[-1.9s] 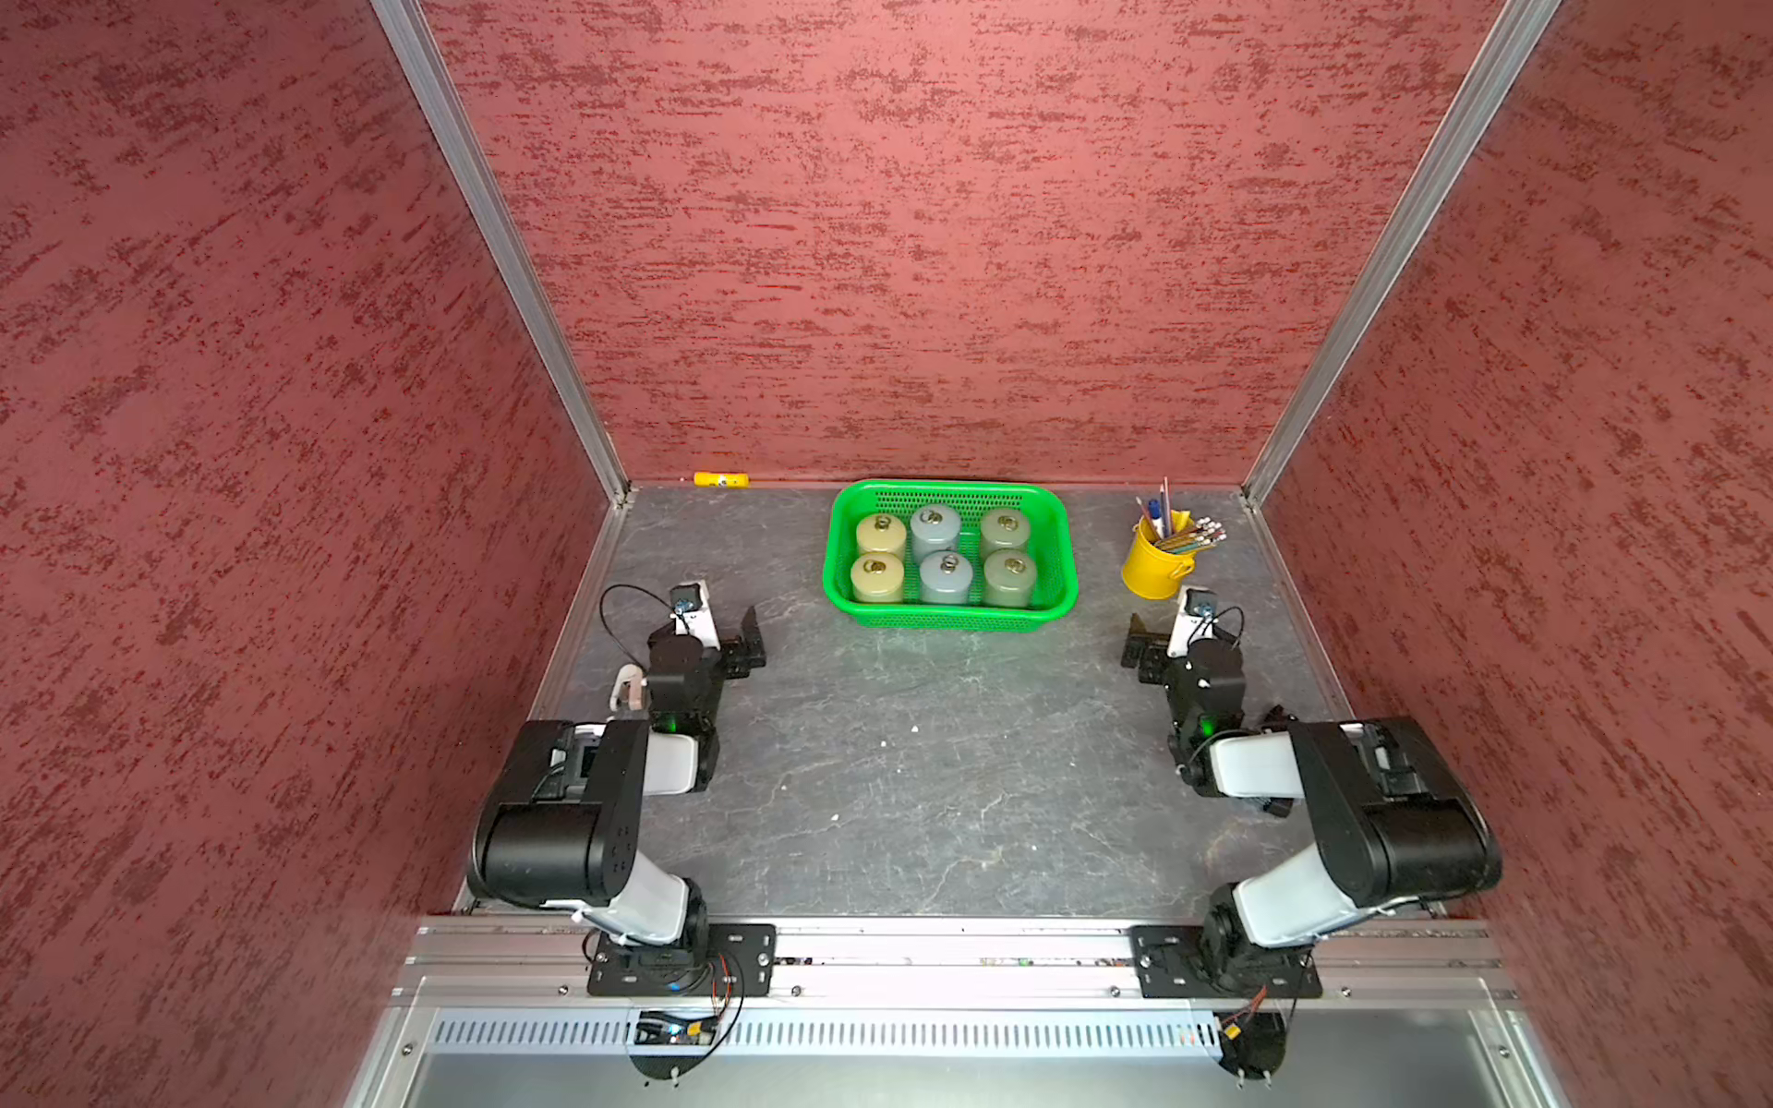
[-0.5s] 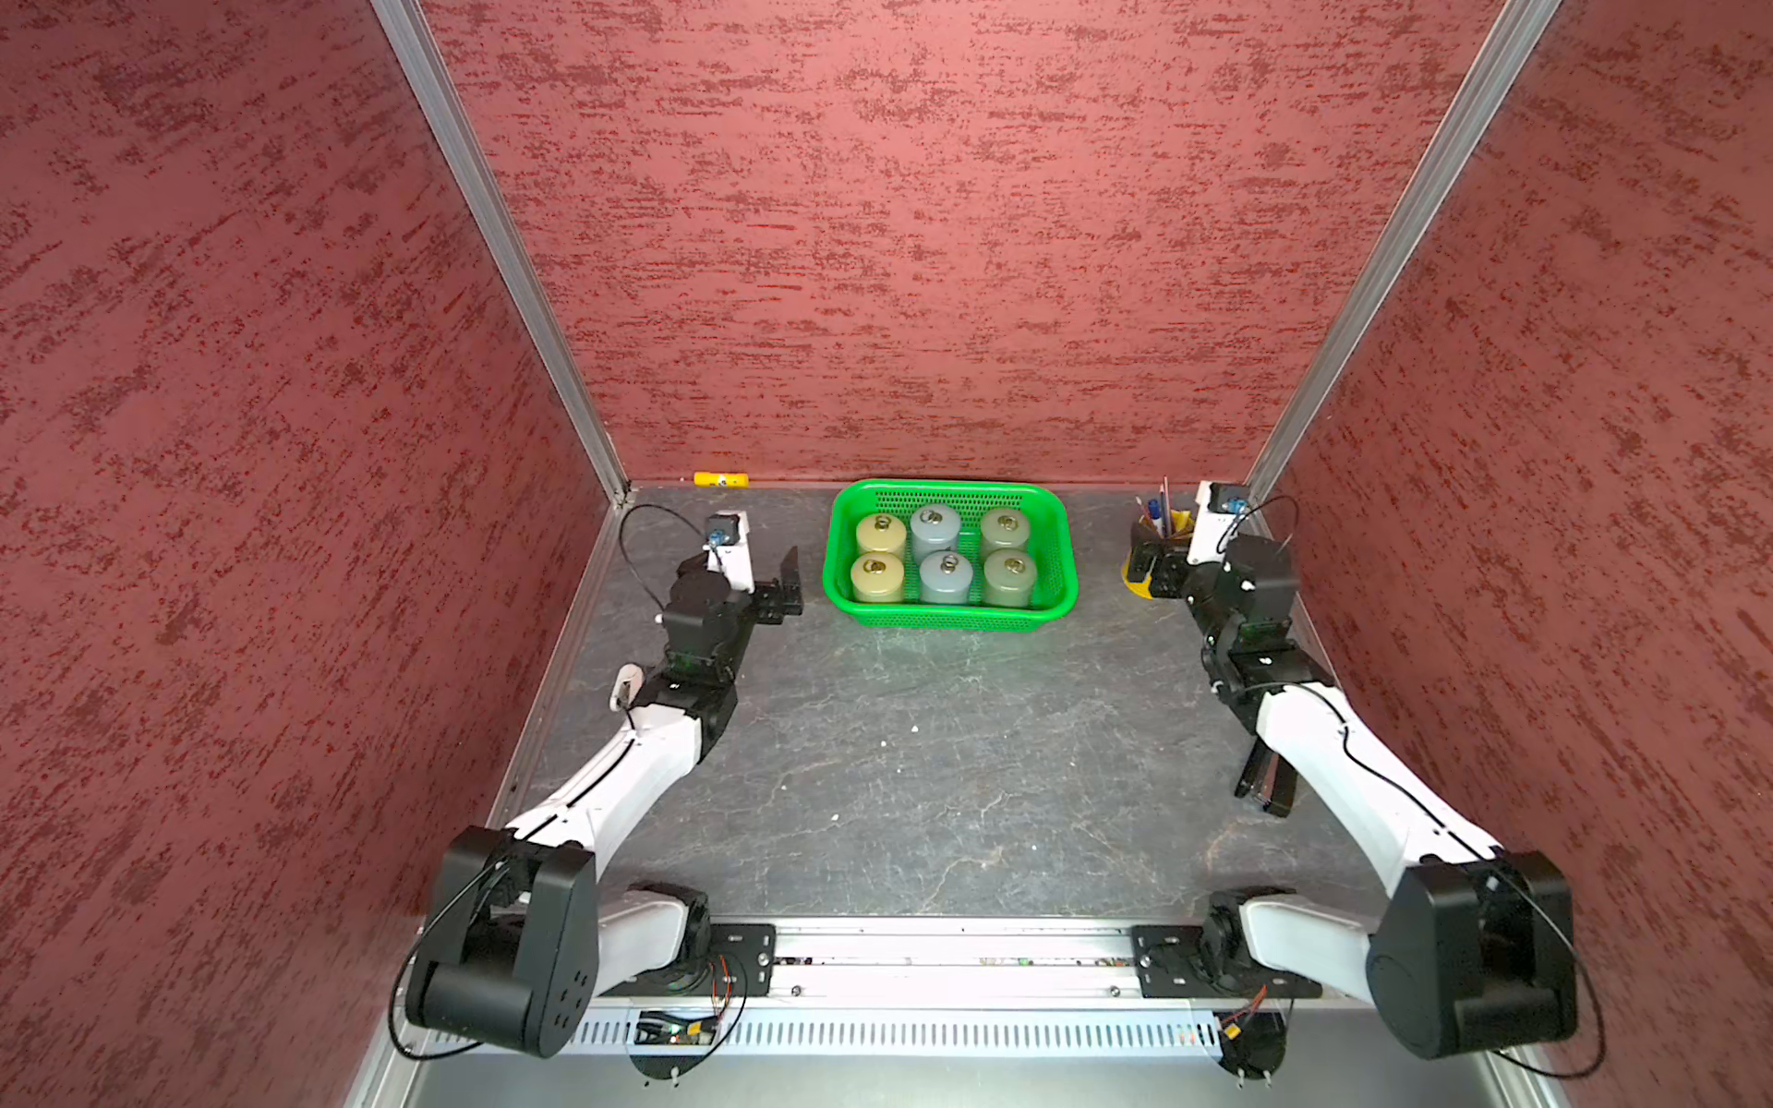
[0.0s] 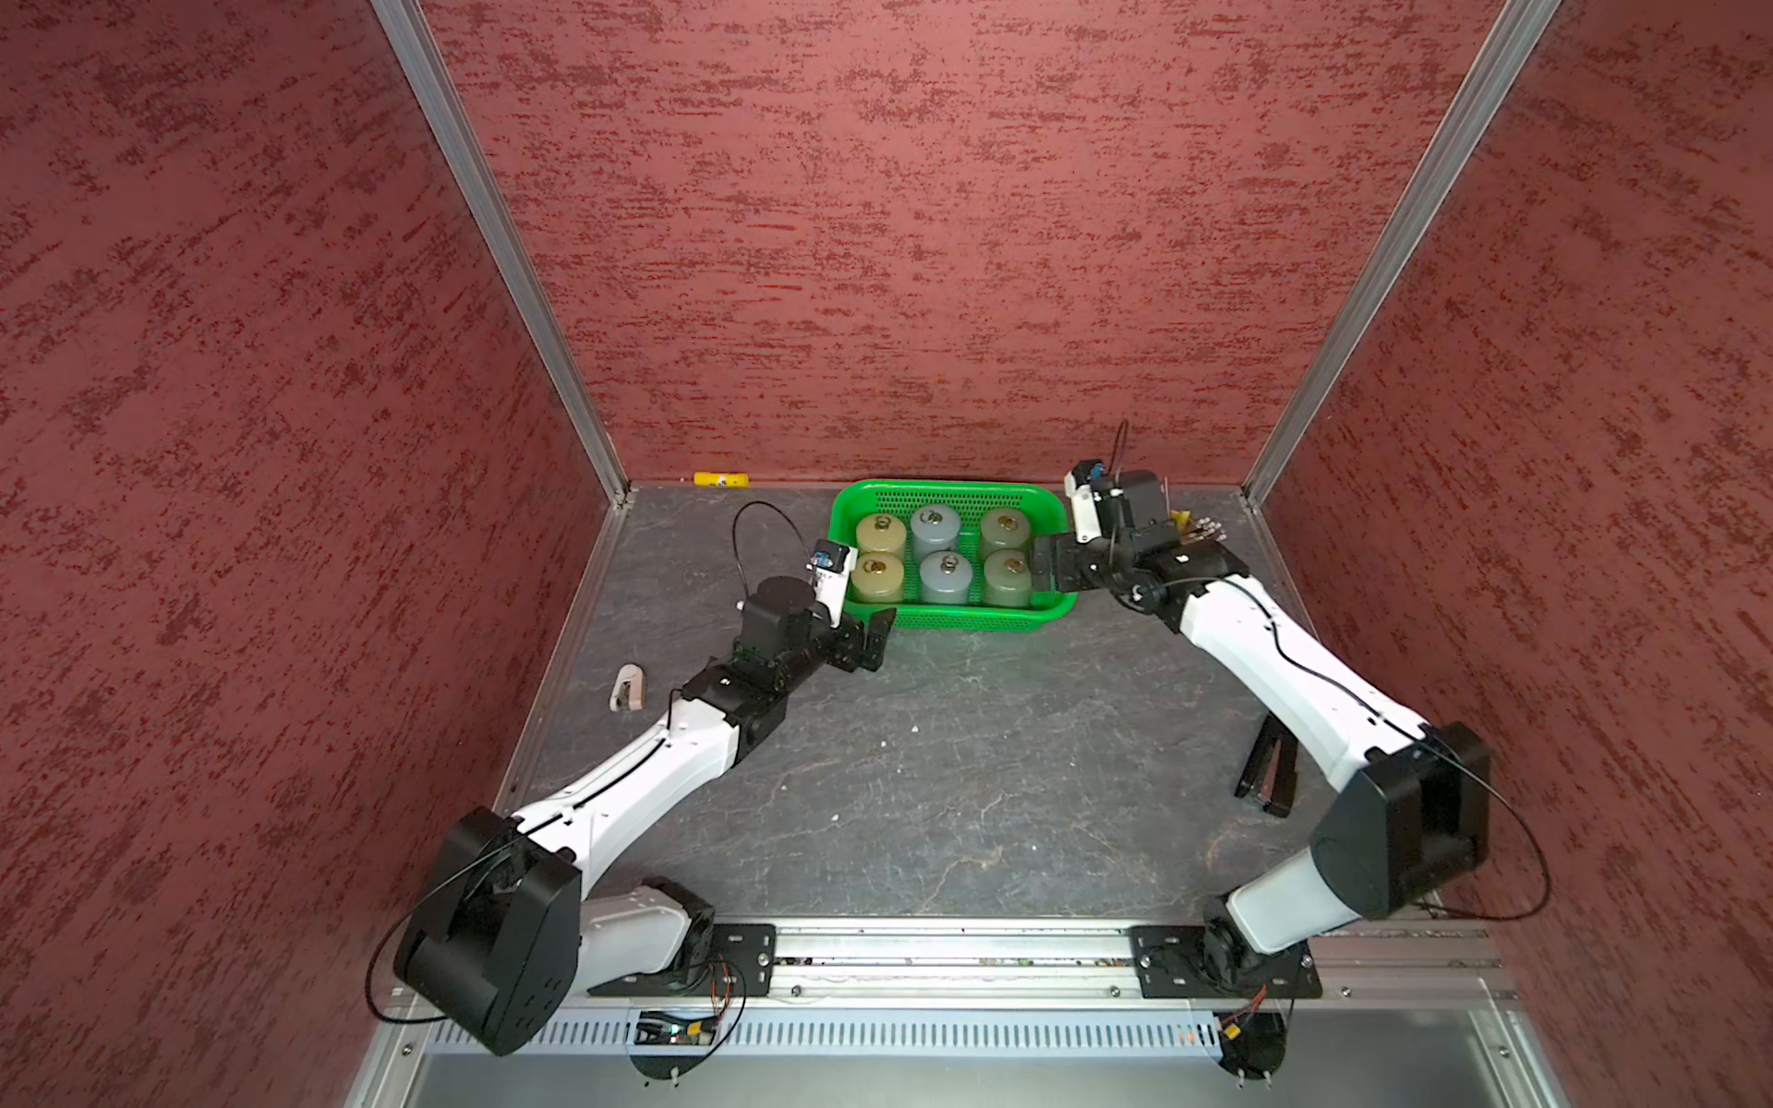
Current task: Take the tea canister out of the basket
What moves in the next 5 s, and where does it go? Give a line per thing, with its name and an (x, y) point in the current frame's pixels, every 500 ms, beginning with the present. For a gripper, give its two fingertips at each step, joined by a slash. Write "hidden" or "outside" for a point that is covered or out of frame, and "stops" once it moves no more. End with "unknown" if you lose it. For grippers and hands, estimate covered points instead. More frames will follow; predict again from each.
green tea canister: (1008, 579) (1008, 579) (1008, 579) (1008, 579) (1008, 579) (1008, 578) (1008, 577) (1008, 576) (1006, 550) (959, 574) (901, 633)
robot's left gripper: (830, 590)/(893, 613) (866, 607)/(926, 638) (863, 608)/(924, 638) (862, 613)/(923, 644) (859, 615)/(920, 645) (859, 615)/(920, 645) (859, 615)/(920, 645) (859, 614)/(921, 644) (860, 612)/(922, 642) (804, 596)/(869, 606) (731, 601)/(800, 592)
robot's right gripper: (1029, 557)/(1095, 549) (993, 558)/(1055, 552) (983, 565)/(1043, 557) (983, 572)/(1043, 562) (984, 576)/(1038, 566) (984, 575)/(1035, 567) (984, 575)/(1035, 567) (987, 575)/(1037, 565) (992, 535)/(1046, 524) (942, 563)/(995, 539) (878, 637)/(924, 603)

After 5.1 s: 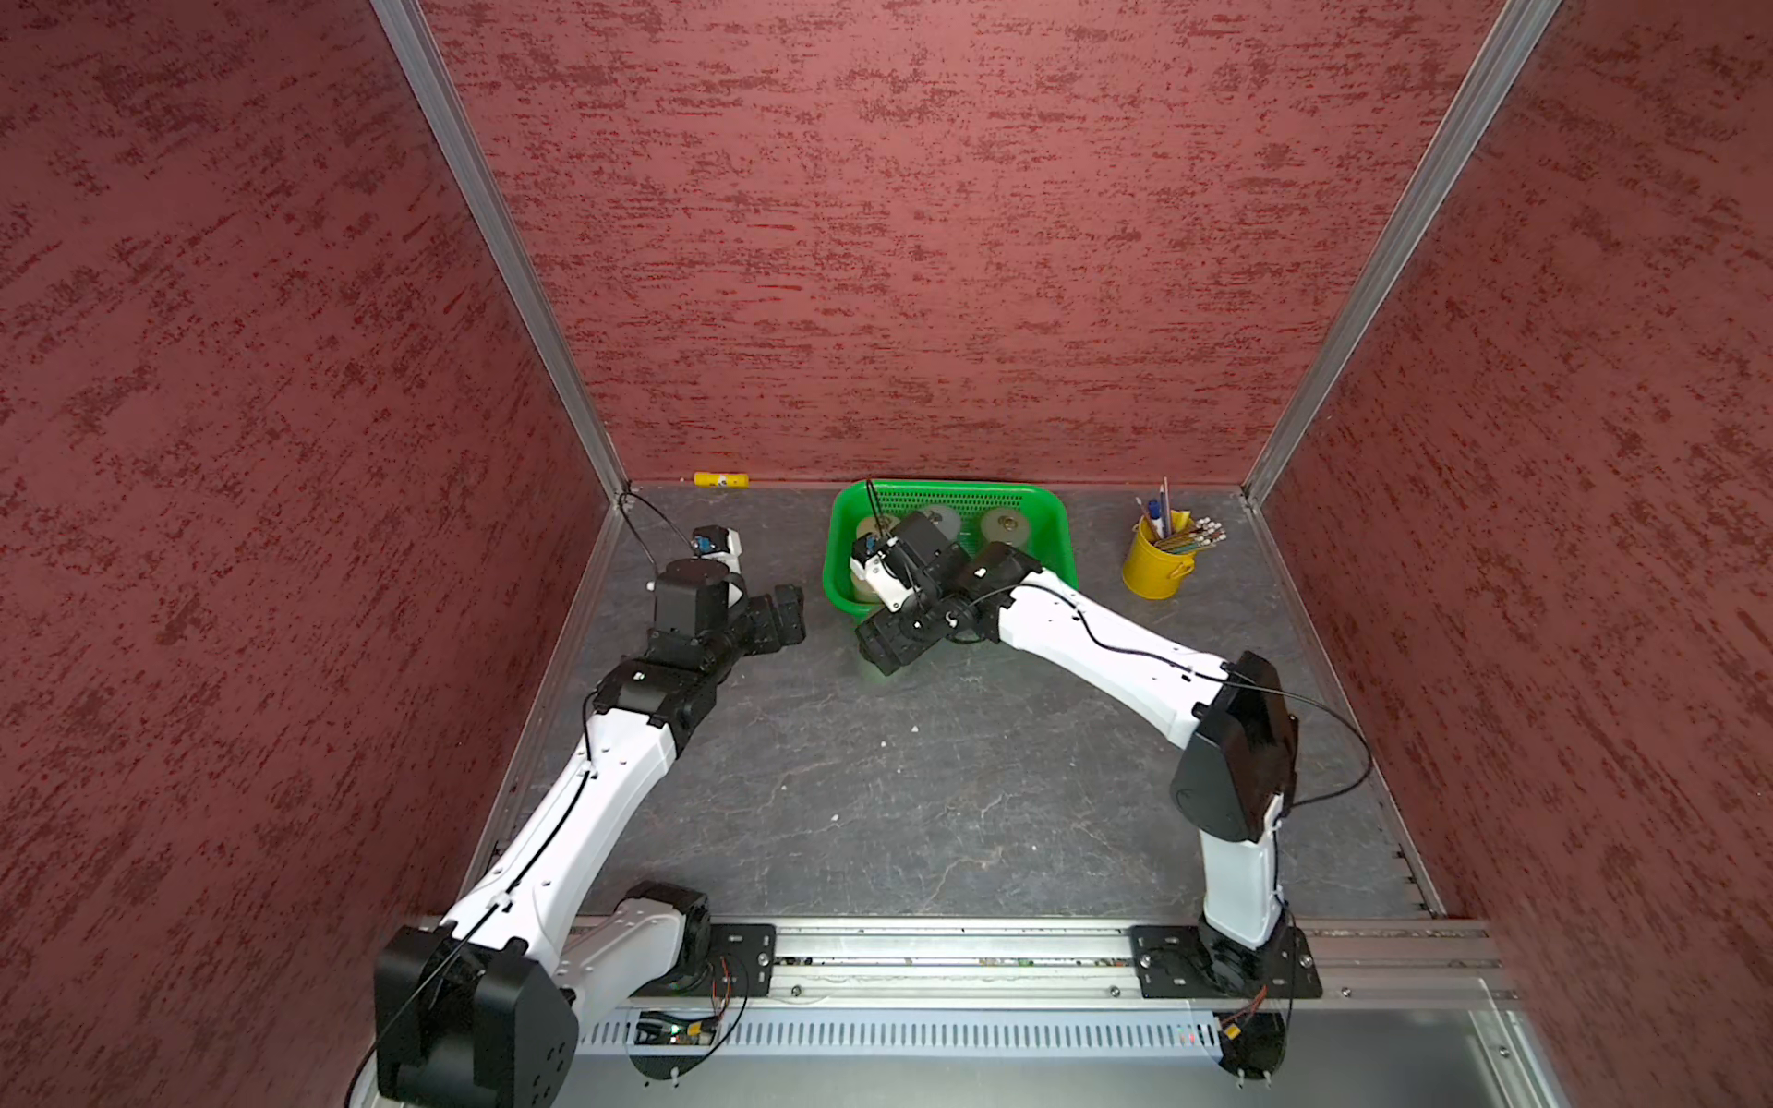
green tea canister: (889, 645) (862, 662) stops
robot's left gripper: (731, 604)/(800, 594) (734, 607)/(802, 598) (734, 607)/(802, 597) (735, 606)/(802, 597) (735, 610)/(803, 600) (735, 611)/(803, 601) (739, 608)/(806, 599) (799, 605)/(864, 614) (837, 608)/(899, 623) stops
robot's right gripper: (867, 649)/(912, 615) (841, 668)/(885, 633) (839, 674)/(881, 639) (836, 672)/(879, 637) (835, 677)/(879, 641) (826, 678)/(876, 638) (838, 631)/(893, 593) (920, 569)/(980, 545) (930, 557)/(987, 535) (923, 569)/(978, 548) (923, 577)/(977, 557)

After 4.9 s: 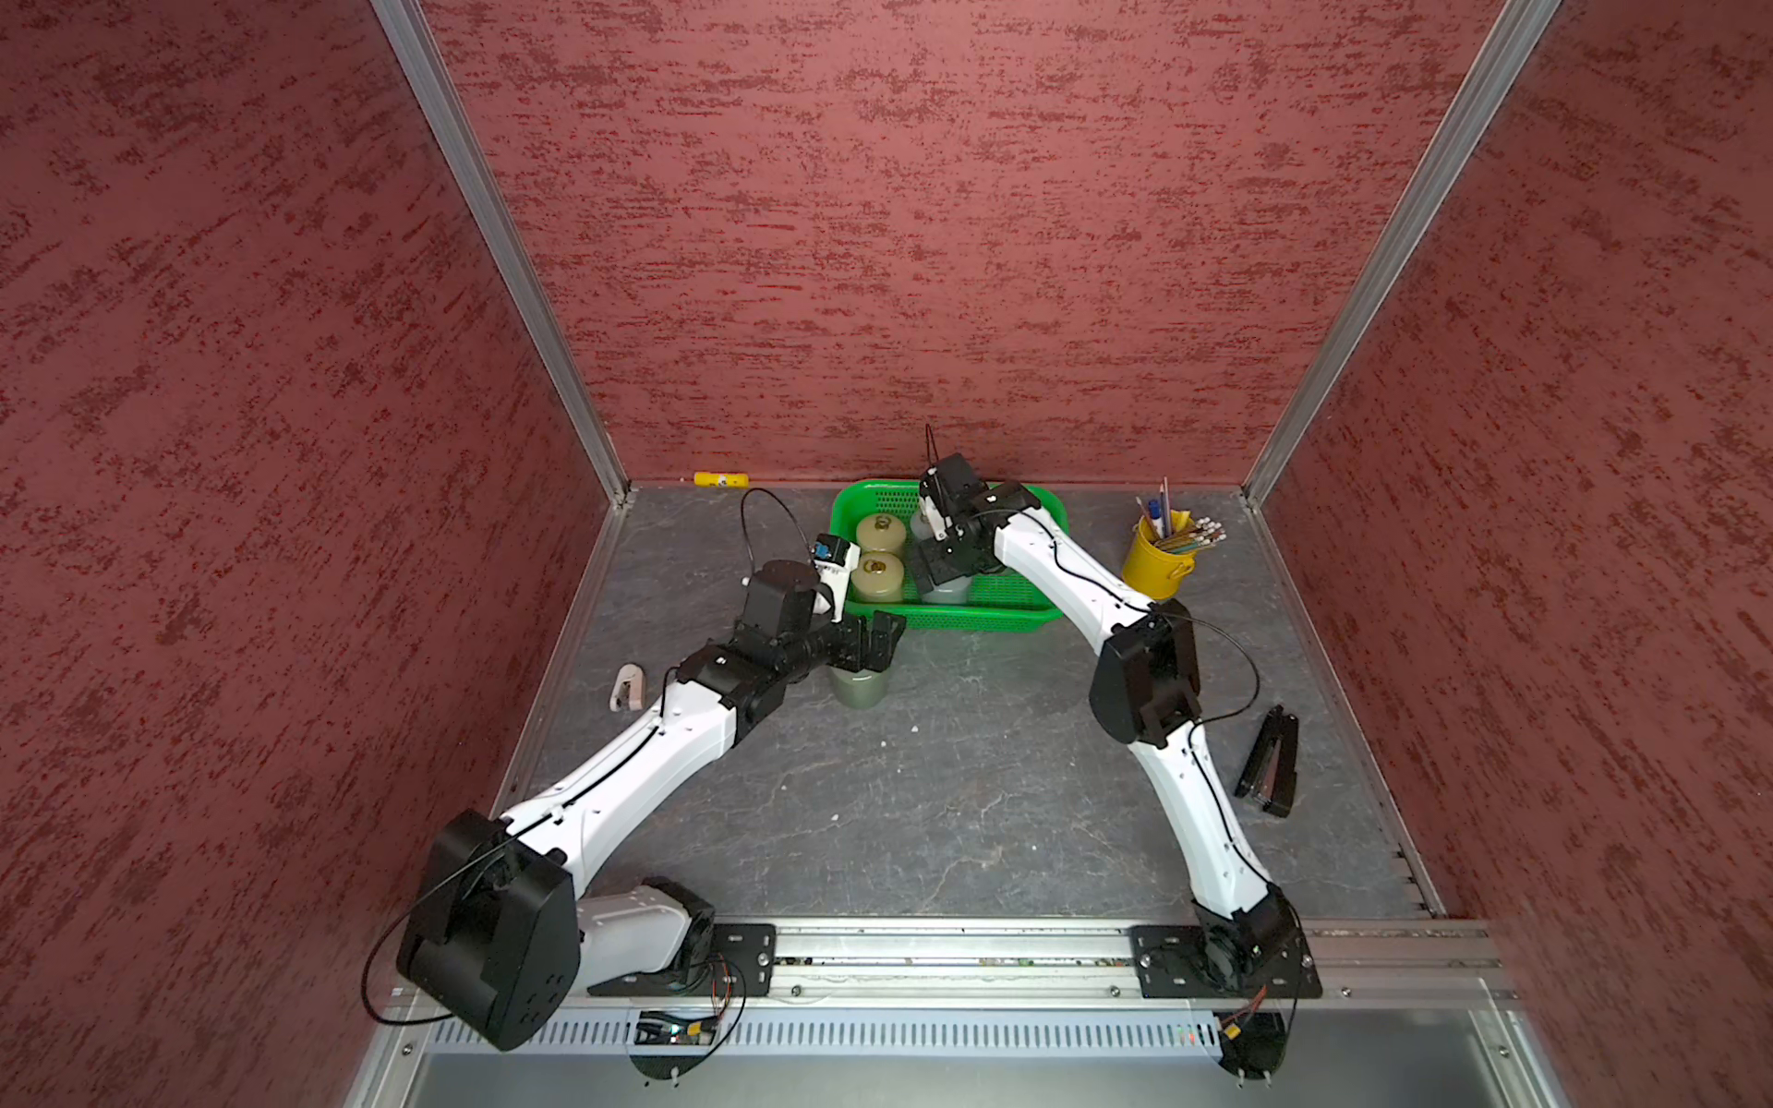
blue-grey tea canister: (945, 579) (945, 579) (945, 579) (947, 577) (951, 561) (953, 595) (947, 639) (943, 660) stops
robot's right gripper: (923, 576)/(977, 556) (924, 583)/(974, 564) (926, 583)/(971, 567) (926, 583)/(972, 567) (931, 560)/(980, 542) (932, 587)/(982, 560) (922, 658)/(969, 627) (916, 667)/(962, 638) stops

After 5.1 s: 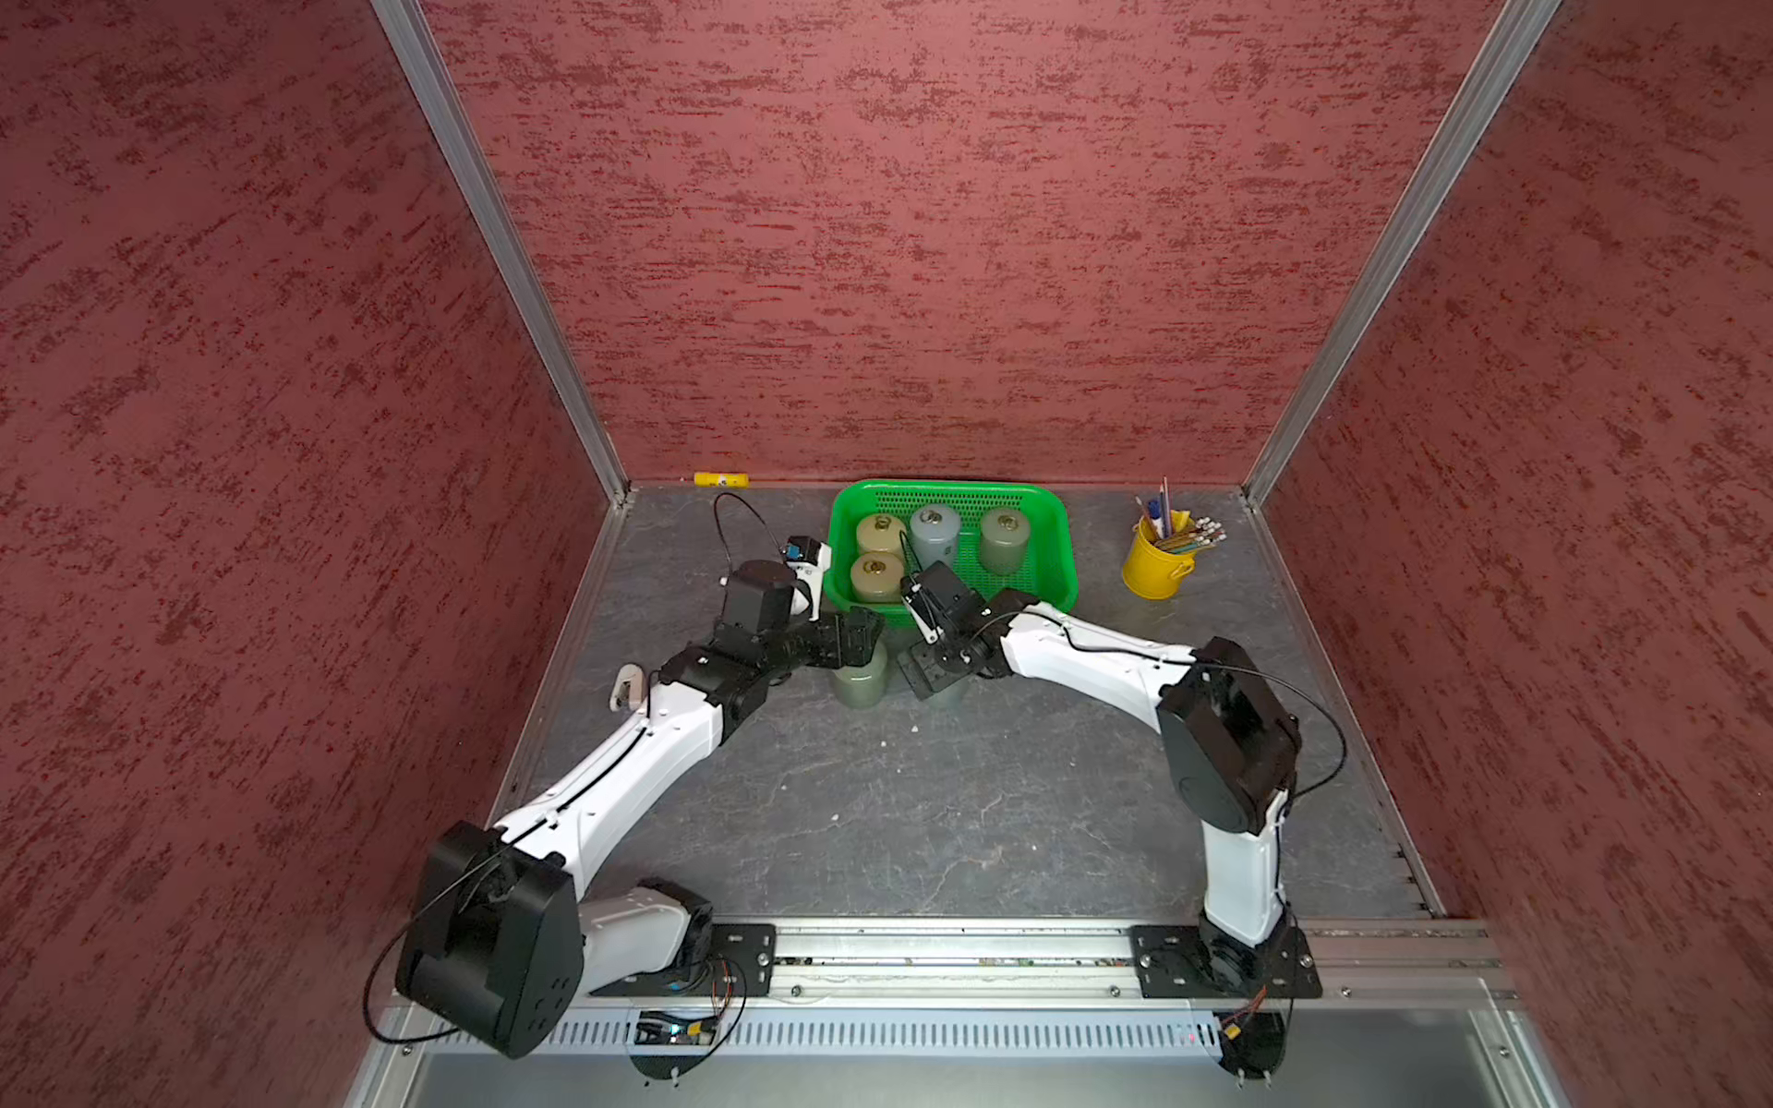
beige tea canister: (876, 579) (876, 579) (876, 579) (876, 579) (876, 579) (876, 579) (884, 579) (909, 576) (928, 579) (951, 578) (986, 565)
robot's left gripper: (822, 615)/(883, 621) (821, 617)/(882, 623) (792, 608)/(853, 607) (757, 609)/(818, 597) (762, 612)/(821, 600) (773, 615)/(834, 606) (771, 614)/(833, 606) (775, 615)/(837, 608) (821, 620)/(880, 626) (842, 620)/(899, 632) (860, 623)/(916, 642)
robot's right gripper: (913, 675)/(964, 644) (909, 672)/(963, 639) (897, 615)/(954, 585) (856, 577)/(912, 551) (853, 573)/(908, 549) (859, 581)/(911, 560) (868, 579)/(914, 562) (892, 576)/(938, 562) (913, 579)/(960, 565) (929, 583)/(978, 566) (964, 564)/(1018, 546)

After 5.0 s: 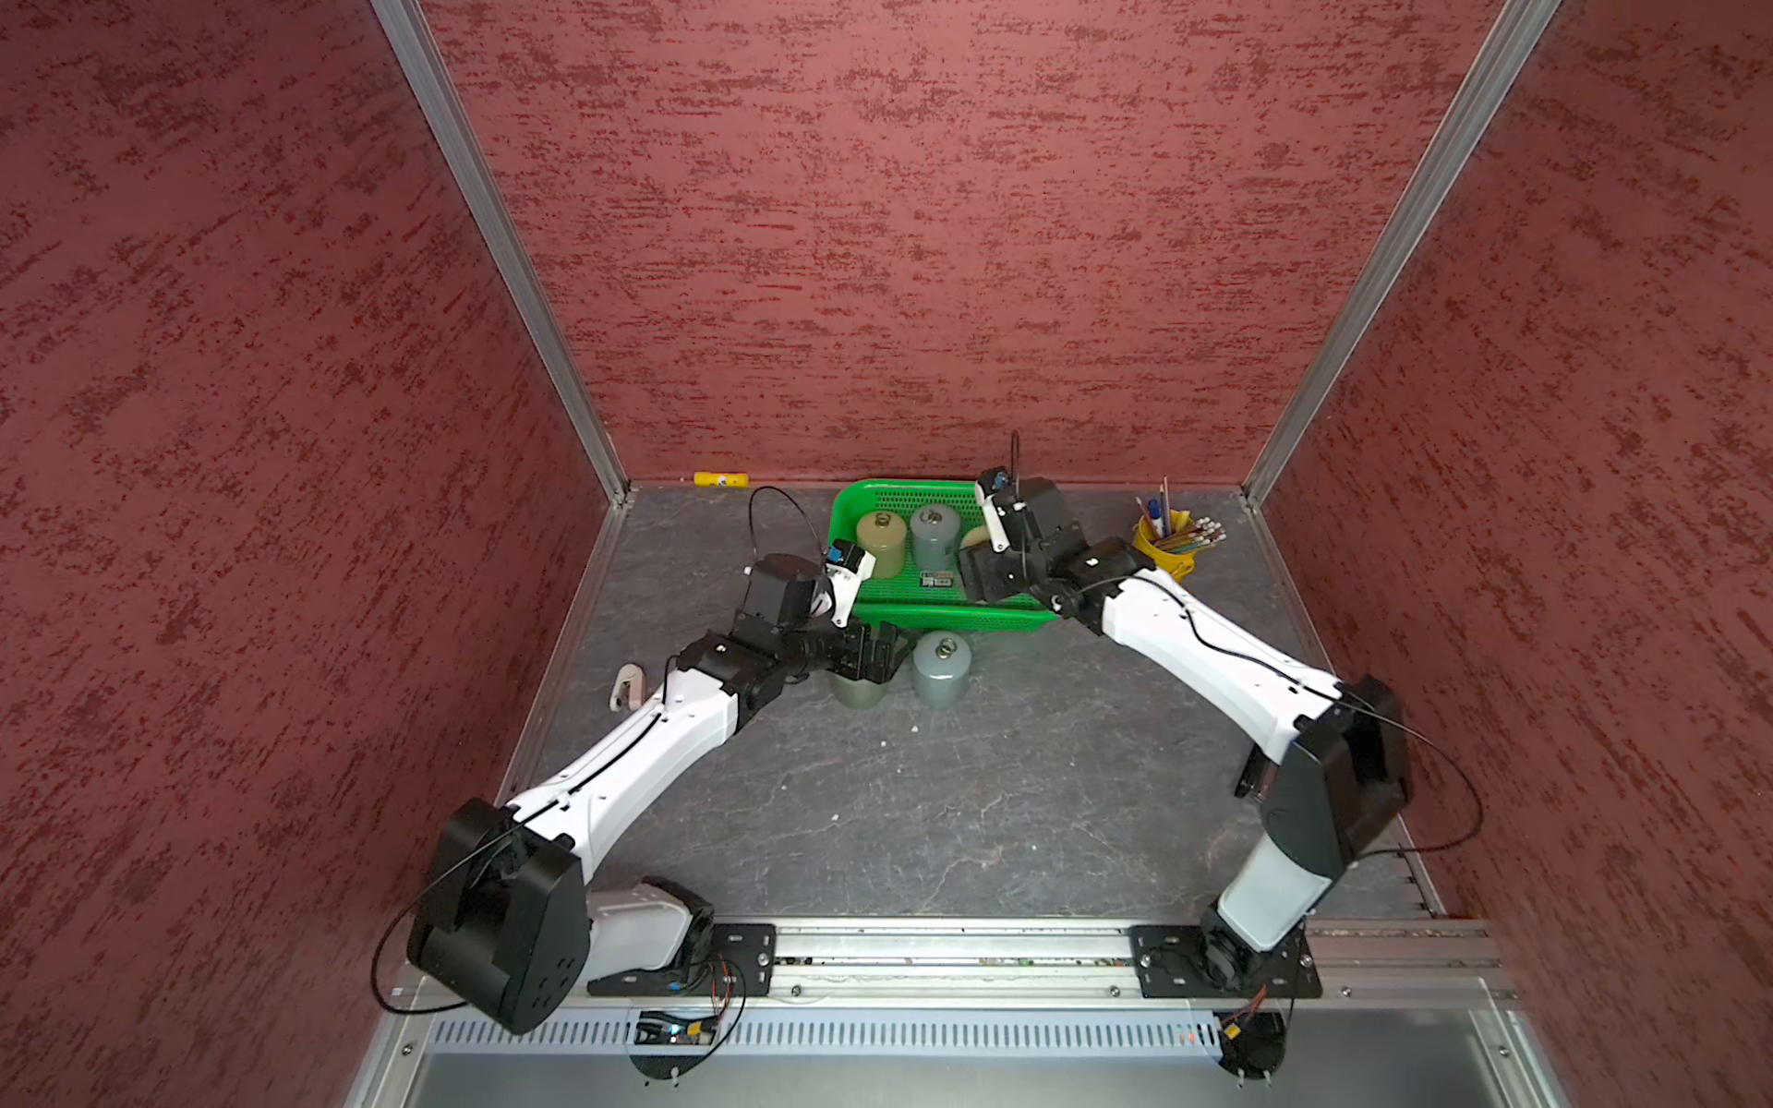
beige tea canister: (986, 565) (1025, 643) (1023, 666) stops
robot's left gripper: (860, 623)/(916, 642) (888, 632)/(940, 656) (897, 637)/(949, 662) (898, 637)/(950, 663) (896, 635)/(949, 661) (893, 633)/(947, 659) (883, 605)/(940, 625) (850, 520)/(910, 529) (851, 519)/(908, 533) stops
robot's right gripper: (963, 563)/(1017, 545) (1007, 649)/(1059, 624) (999, 670)/(1049, 649) (996, 673)/(1047, 653) (994, 671)/(1044, 652) (986, 669)/(1045, 649) (991, 651)/(1053, 631) (1003, 616)/(1069, 602) stops

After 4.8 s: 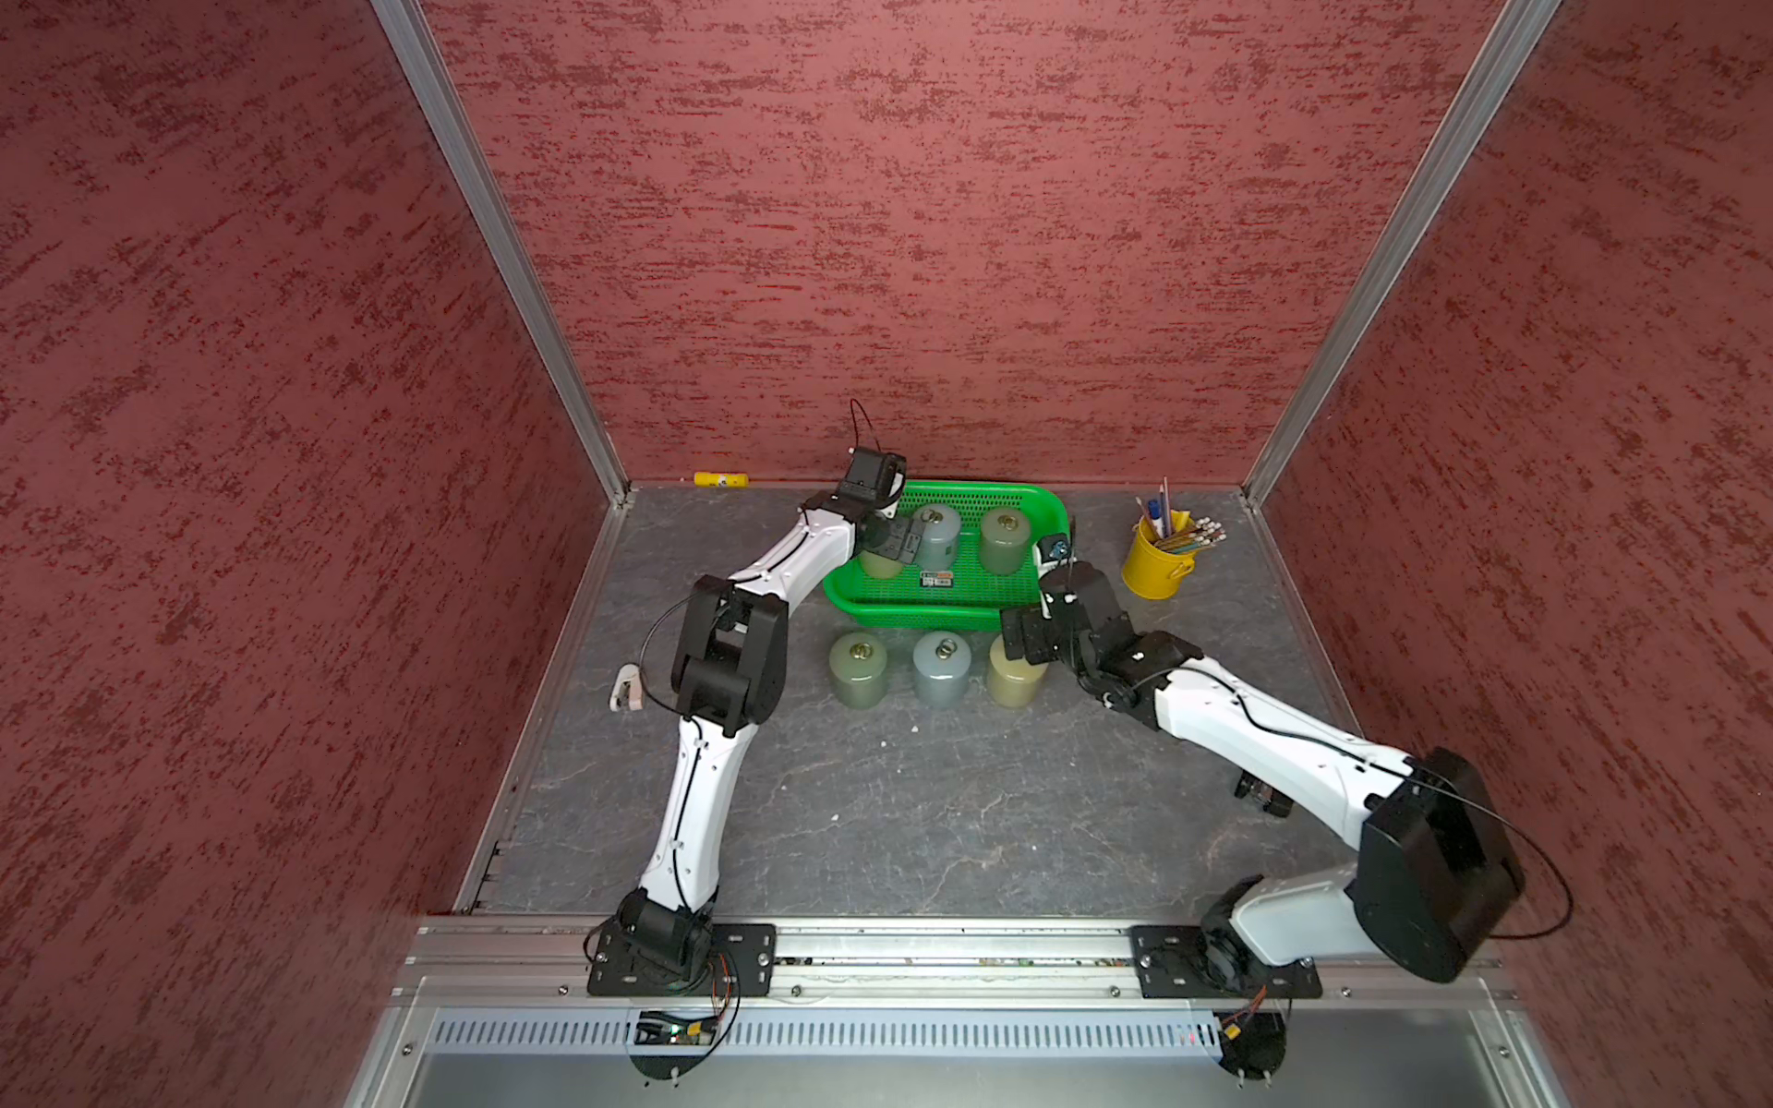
beige tea canister: (881, 546) (886, 551) (889, 565) (878, 575) (880, 601) (881, 615) hidden hidden hidden hidden hidden
robot's left gripper: (858, 522)/(911, 540) (866, 531)/(910, 548) (871, 544)/(916, 563) (860, 544)/(908, 565) (854, 559)/(908, 584) (843, 653)/(899, 684) (834, 718)/(891, 747) stops
robot's right gripper: (1007, 615)/(1074, 601) (1007, 614)/(1074, 601) (1007, 614)/(1074, 600) (1005, 610)/(1072, 597) (997, 599)/(1064, 586) (978, 589)/(1042, 576) stops

